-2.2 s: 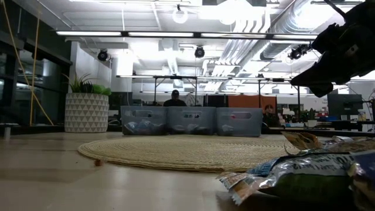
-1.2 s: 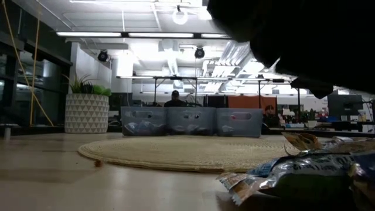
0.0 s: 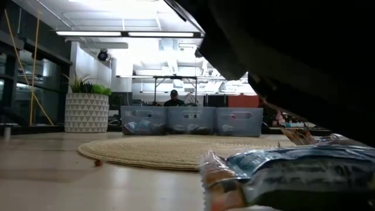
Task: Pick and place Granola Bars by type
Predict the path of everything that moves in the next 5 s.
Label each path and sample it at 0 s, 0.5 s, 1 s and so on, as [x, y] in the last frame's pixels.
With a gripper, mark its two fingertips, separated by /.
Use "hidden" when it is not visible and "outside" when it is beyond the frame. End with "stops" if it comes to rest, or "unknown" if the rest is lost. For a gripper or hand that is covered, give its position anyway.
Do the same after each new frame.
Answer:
dark blue granola bar: hidden hidden [372, 172] [372, 174] [370, 158] [364, 127] [356, 147] [358, 154] hidden hidden hidden
dark blue granola bar: hidden hidden hidden hidden hidden [334, 161] hidden hidden hidden hidden [340, 150]
teal and green granola bar with orange ends: [293, 179] [295, 177] [296, 176] [296, 176] [299, 163] [308, 123] [286, 147] [281, 157] [286, 160] [295, 161] [303, 162]
robot's left gripper: outside outside outside outside outside outside [371, 131]/outside outside outside outside outside

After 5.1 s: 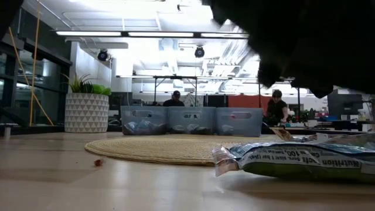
dark blue granola bar: hidden hidden hidden hidden hidden hidden hidden [220, 67] [228, 84] [237, 103] [237, 104]
robot's left gripper: outside outside outside outside outside outside [214, 30]/[214, 30] [210, 54]/[210, 54] [227, 78]/[227, 78] [236, 102]/[236, 102] [237, 99]/[237, 99]

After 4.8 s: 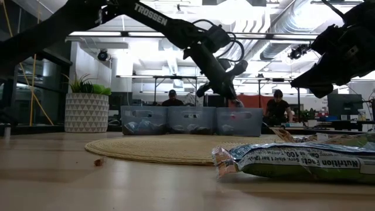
dark blue granola bar: [237, 104] [237, 104] [237, 104] [236, 105] [234, 109] [235, 110] [241, 108] [236, 125] [234, 129] stops
robot's left gripper: [237, 99]/[237, 99] [238, 97]/[238, 97] [236, 97]/[236, 97] [236, 98]/[236, 98] [235, 102]/[235, 102] [235, 102]/[235, 102] [240, 99]/[240, 99] [238, 101]/[245, 95] [258, 67]/[263, 57] [226, 20]/[229, 9] outside

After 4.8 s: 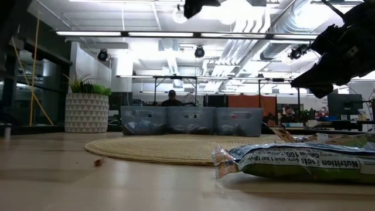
dark blue granola bar: [340, 150] [340, 150] [340, 150] [340, 150] [340, 150] [340, 150] [342, 151] [343, 134] [343, 51] hidden hidden
teal and green granola bar with orange ends: [305, 162] [305, 162] [305, 162] [305, 162] [305, 162] [303, 163] [296, 164] [293, 165] stops
robot's left gripper: [220, 4]/outside outside [349, 12]/outside [357, 64]/outside [370, 97]/outside outside outside outside outside outside outside

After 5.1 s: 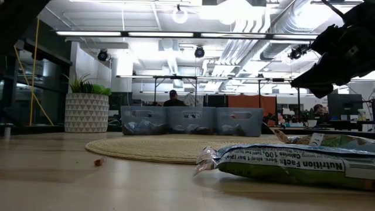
dark blue granola bar: hidden hidden [233, 78] [234, 99] [235, 107] [234, 115] [233, 125] stops
robot's left gripper: outside [242, 24]/[244, 23] [239, 79]/[241, 78] [233, 100]/[236, 99] [238, 110]/[241, 109] [236, 111]/[242, 109] [243, 106]/[252, 101] [239, 51]/[244, 45] [209, 29]/[211, 21] outside [181, 5]/outside

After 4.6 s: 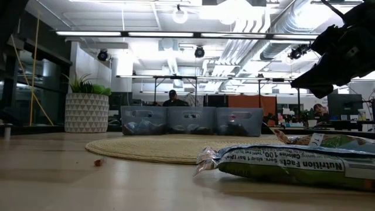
teal and green granola bar with orange ends: [293, 165] [293, 165] [293, 165] [293, 165] [293, 165] [293, 165] [293, 165] [294, 166] [303, 139] [340, 35] hidden
robot's left gripper: outside [184, 10]/outside [214, 33]/[208, 15] [265, 36]/[260, 20] [277, 60]/[278, 33] [290, 105]/[298, 105] [283, 167]/[286, 193] [280, 175]/[284, 193] [282, 174]/[284, 184] outside outside

